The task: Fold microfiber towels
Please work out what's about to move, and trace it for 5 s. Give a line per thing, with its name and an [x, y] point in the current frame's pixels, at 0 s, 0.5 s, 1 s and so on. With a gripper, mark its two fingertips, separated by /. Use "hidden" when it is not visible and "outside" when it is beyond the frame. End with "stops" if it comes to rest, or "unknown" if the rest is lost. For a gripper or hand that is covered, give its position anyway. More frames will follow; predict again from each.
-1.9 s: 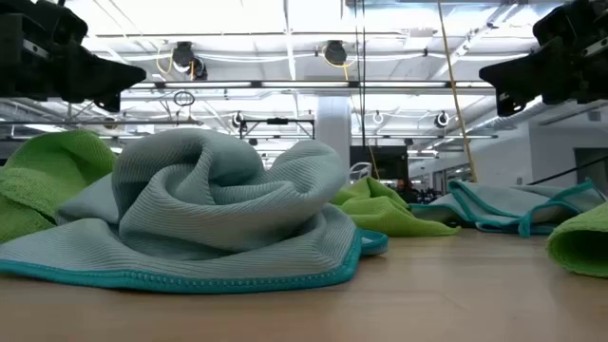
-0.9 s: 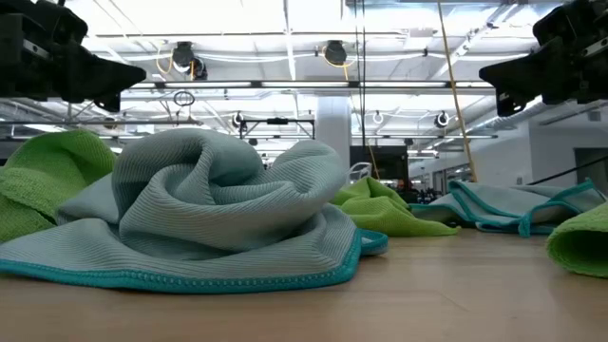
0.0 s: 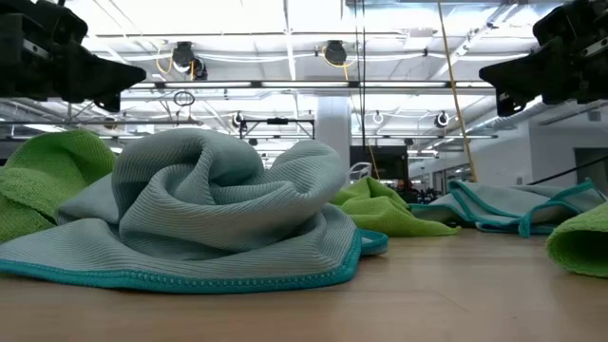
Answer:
robot's left gripper: [145, 74]/[144, 73] [145, 74]/[144, 73] [145, 74]/[144, 73] [145, 74]/[144, 73] [145, 74]/[144, 73] [145, 74]/[144, 73] [146, 73]/[144, 72] [148, 72]/[147, 70] [141, 8]/[140, 6] outside outside
robot's right gripper: [481, 91]/[481, 91] [481, 91]/[481, 91] [481, 91]/[481, 91] [481, 88]/[481, 88] [475, 19]/[475, 19] outside outside outside outside outside outside

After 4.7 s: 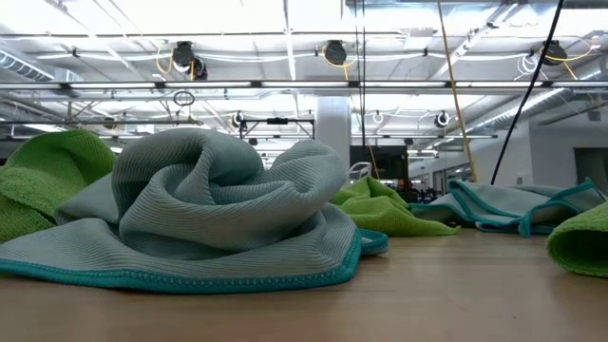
green microfiber towel: [597, 241] [597, 241] [595, 241] [584, 235] [576, 233] [570, 217] [546, 133] [537, 109] [530, 123] [524, 125] [510, 144]

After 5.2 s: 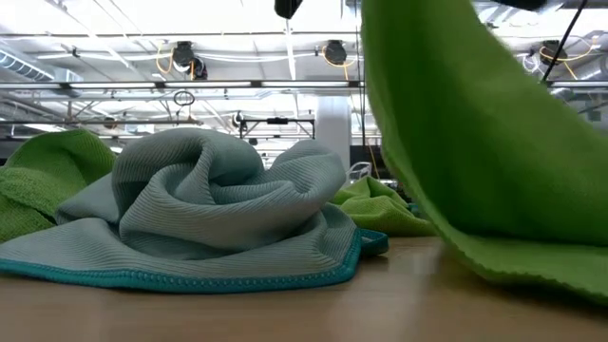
green microfiber towel: [502, 158] [483, 161] [470, 166] [467, 154] [466, 149] [463, 150] [459, 154] [456, 158] [452, 161] [449, 163] [445, 166]
robot's right gripper: outside outside [585, 183]/[583, 215] outside outside outside outside outside outside outside outside

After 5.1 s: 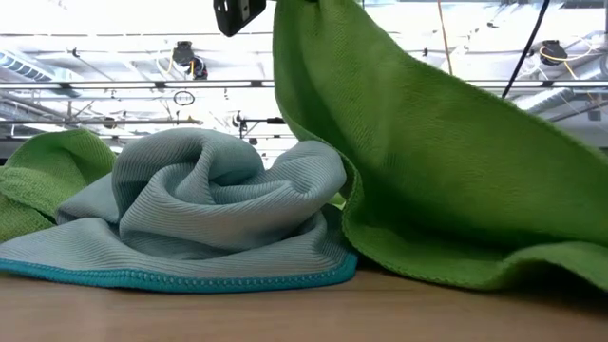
green microfiber towel: [445, 166] [485, 133] [508, 109] [445, 81] [452, 81] [492, 107] [503, 114] [507, 138] [511, 168] [502, 202] [494, 218]
robot's left gripper: outside outside outside outside outside outside outside outside outside [450, 70]/[451, 69] [404, 126]/[405, 126]

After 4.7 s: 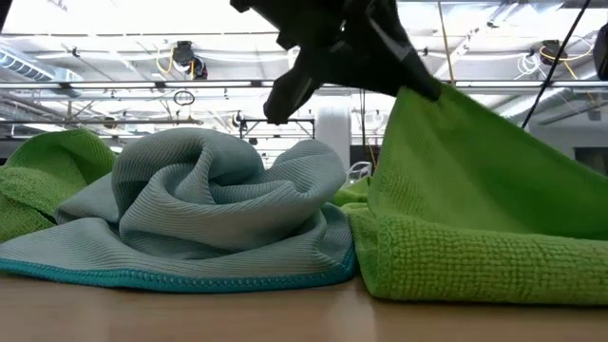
green microfiber towel: [494, 217] [494, 219] [494, 221] [494, 224] [494, 231] [494, 237] [494, 237] [494, 237] [494, 240] stops
robot's left gripper: [433, 95]/[434, 94] [400, 128]/[402, 127] [374, 150]/[375, 149] [372, 150]/[375, 149] [368, 155]/[379, 149] [394, 140]/[415, 123] [427, 123]/[438, 113] [415, 160]/[416, 160] [460, 109]/[462, 107] [403, 200]/[403, 199] [395, 202]/[397, 201]
robot's right gripper: outside outside outside outside outside outside [573, 146]/[571, 153] [533, 181]/[533, 181] [532, 139]/[532, 139] [561, 223]/[561, 223] [541, 208]/[541, 208]

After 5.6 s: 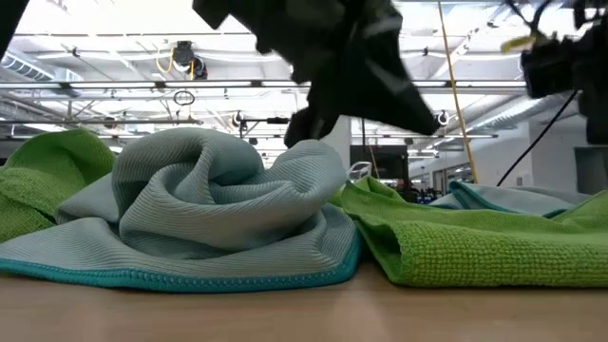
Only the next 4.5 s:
green microfiber towel: [499, 242] [499, 242] [499, 242] [499, 242] [499, 242] [502, 241] [516, 227] [528, 196] [530, 188] [532, 181]
gray towel with teal trim: [198, 219] [198, 219] [198, 219] [198, 219] [198, 219] [203, 222] [212, 222] [219, 223] stops
robot's left gripper: [433, 125]/[434, 124] [449, 76]/[450, 75] outside outside [413, 162]/[422, 163] [411, 270]/[409, 296] [498, 212]/[500, 211] [606, 61]/outside [583, 59]/[585, 55] outside
robot's right gripper: outside outside outside outside outside outside outside outside outside/[562, 95] [590, 57]/[529, 107]

